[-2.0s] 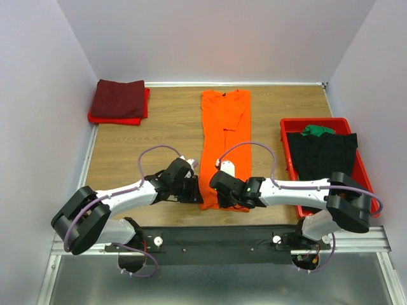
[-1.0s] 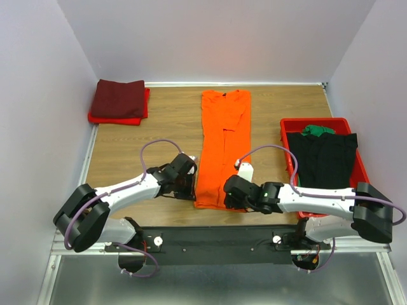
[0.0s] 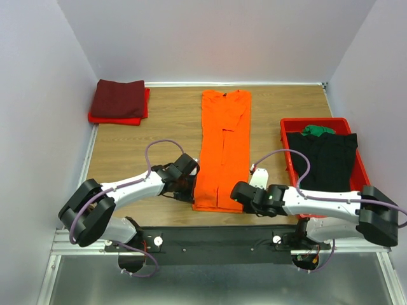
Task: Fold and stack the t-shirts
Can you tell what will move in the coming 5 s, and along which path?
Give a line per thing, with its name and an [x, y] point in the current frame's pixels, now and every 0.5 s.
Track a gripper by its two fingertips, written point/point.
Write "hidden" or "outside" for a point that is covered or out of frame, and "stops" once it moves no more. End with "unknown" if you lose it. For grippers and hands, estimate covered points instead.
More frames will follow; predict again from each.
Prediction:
robot's left gripper: [194, 202]/[194, 202] [198, 203]/[198, 203] [199, 198]/[201, 198] [221, 206]/[221, 206] [226, 213]/[226, 213] [209, 195]/[209, 195] [195, 198]/[200, 198] [191, 204]/[197, 203] [191, 205]/[195, 204] [198, 207]/[199, 207] [198, 209]/[198, 209]
robot's right gripper: [246, 205]/[246, 205] [250, 208]/[252, 208] [236, 198]/[239, 198] [231, 195]/[233, 195] [230, 194]/[231, 194] [224, 201]/[226, 201] [222, 206]/[222, 206] [219, 205]/[223, 205] [244, 209]/[249, 210] [247, 211]/[252, 212] [250, 212]/[255, 213]

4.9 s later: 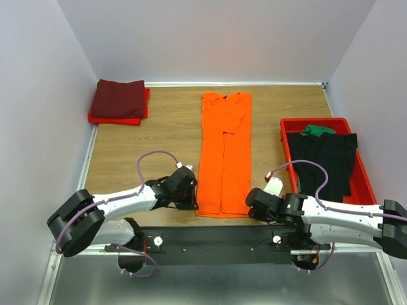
orange t-shirt: [225, 156] [225, 158] [225, 152] [225, 142] [225, 137] [225, 133] stops
robot's left gripper: [198, 208]/[198, 208] [199, 211]/[199, 211] [208, 192]/[208, 192] [208, 168]/[208, 168] [206, 145]/[206, 145] [204, 137]/[204, 137] [203, 133]/[206, 132] [204, 128]/[204, 128] [211, 135]/[211, 135] [203, 131]/[203, 131] [204, 124]/[204, 124]
robot's right gripper: [250, 212]/[255, 214] [249, 210]/[249, 210] [242, 200]/[242, 200] [244, 165]/[244, 165] [247, 148]/[247, 148] [248, 142]/[248, 142] [245, 135]/[252, 137] [242, 137]/[250, 139] [233, 139]/[239, 140] [235, 136]/[242, 137] [235, 128]/[241, 129]

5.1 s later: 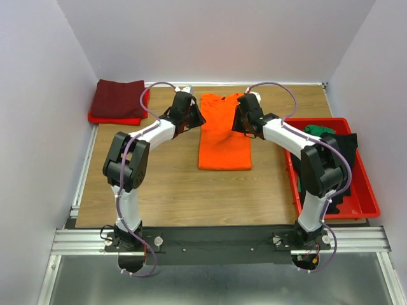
orange t-shirt: [225, 133] [223, 136] [218, 144] [213, 153] [220, 167] [220, 168] [220, 168] [222, 167] stops
robot's left gripper: [205, 121]/[205, 121] [201, 118]/[201, 118] [194, 137]/[194, 137] [186, 154]/[186, 154] [190, 176]/[193, 175] [196, 165]/[200, 164] [201, 169]/[205, 169] [195, 163]/[199, 163] [189, 164]/[195, 164] [192, 192]/[198, 192] [195, 203]/[200, 202]
robot's right gripper: [233, 127]/[239, 128] [223, 135]/[229, 136] [219, 137]/[229, 137] [207, 160]/[217, 159] [211, 176]/[224, 173] [232, 166]/[239, 167] [242, 170]/[247, 170] [243, 169]/[248, 169] [246, 169]/[256, 170] [250, 195]/[256, 196] [250, 208]/[255, 210]

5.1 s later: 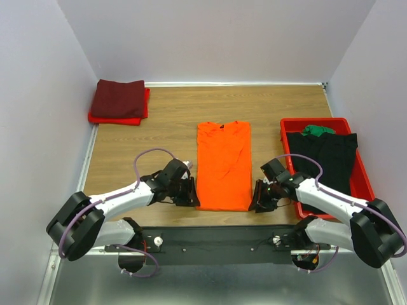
orange t-shirt: [224, 166] [224, 166] [224, 166] [224, 167] [223, 173] [223, 170] [222, 160] [221, 152] [222, 149] [225, 149] [225, 162]
robot's left gripper: [195, 205]/[200, 204] [194, 206]/[199, 206] [198, 205]/[201, 205] [201, 207]/[202, 207] [204, 212]/[204, 212] [206, 207]/[206, 207] [203, 177]/[203, 177] [197, 151]/[197, 151] [194, 140]/[194, 140] [202, 138]/[202, 138] [214, 190]/[214, 190]
robot's right gripper: [250, 209]/[255, 211] [250, 206]/[255, 208] [249, 204]/[253, 205] [250, 205]/[250, 205] [249, 207]/[249, 207] [251, 197]/[251, 197] [251, 171]/[251, 171] [247, 141]/[247, 141] [233, 118]/[233, 118] [243, 132]/[243, 132] [259, 172]/[259, 172]

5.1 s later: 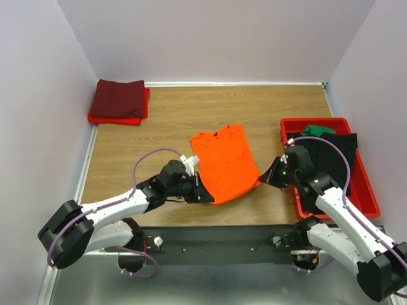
orange t-shirt: [225, 165] [226, 172] [228, 176] [228, 181] [228, 179] [227, 170] [229, 163] [229, 158] [229, 152] [229, 148] [229, 147]
robot's left gripper: [214, 199]/[214, 199] [219, 211]/[219, 211] [198, 195]/[198, 195] [195, 223]/[195, 223] [207, 205]/[207, 205] [206, 185]/[206, 185] [208, 168]/[208, 168] [208, 153]/[208, 153] [209, 136]/[209, 136] [193, 127]/[204, 123] [211, 135]/[211, 135]
robot's right gripper: [260, 178]/[260, 178] [259, 195]/[259, 195] [239, 218]/[239, 218] [250, 219]/[250, 219] [253, 206]/[253, 206] [250, 182]/[250, 182] [250, 162]/[250, 162] [248, 149]/[248, 149] [246, 131]/[246, 131] [237, 119]/[250, 123] [238, 133]/[242, 134]

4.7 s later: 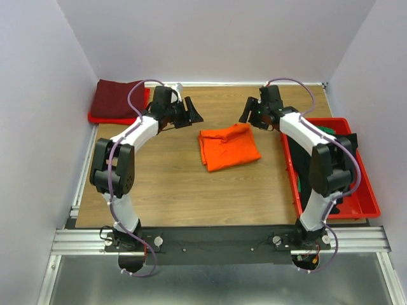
orange t-shirt: [229, 147] [229, 147] [229, 147] [232, 147] [235, 145] [237, 144] [240, 144] [239, 144] [237, 143] [239, 143] [233, 140]
robot's left gripper: [192, 123]/[202, 120] [212, 138]/[212, 138] [208, 129]/[208, 129] [201, 133]/[201, 133] [200, 122]/[200, 122] [227, 142]/[227, 142] [226, 159]/[226, 159] [223, 147]/[223, 147] [204, 143]/[213, 141] [211, 144]/[220, 143] [219, 143]/[219, 143]
robot's right gripper: [240, 121]/[252, 125] [238, 136]/[241, 136] [232, 124]/[235, 125] [237, 125]/[242, 126] [242, 120]/[247, 122] [247, 123]/[251, 124] [253, 126]/[257, 128] [258, 155]/[259, 156] [258, 157]/[259, 158] [257, 156]/[259, 157] [256, 151]/[258, 152]

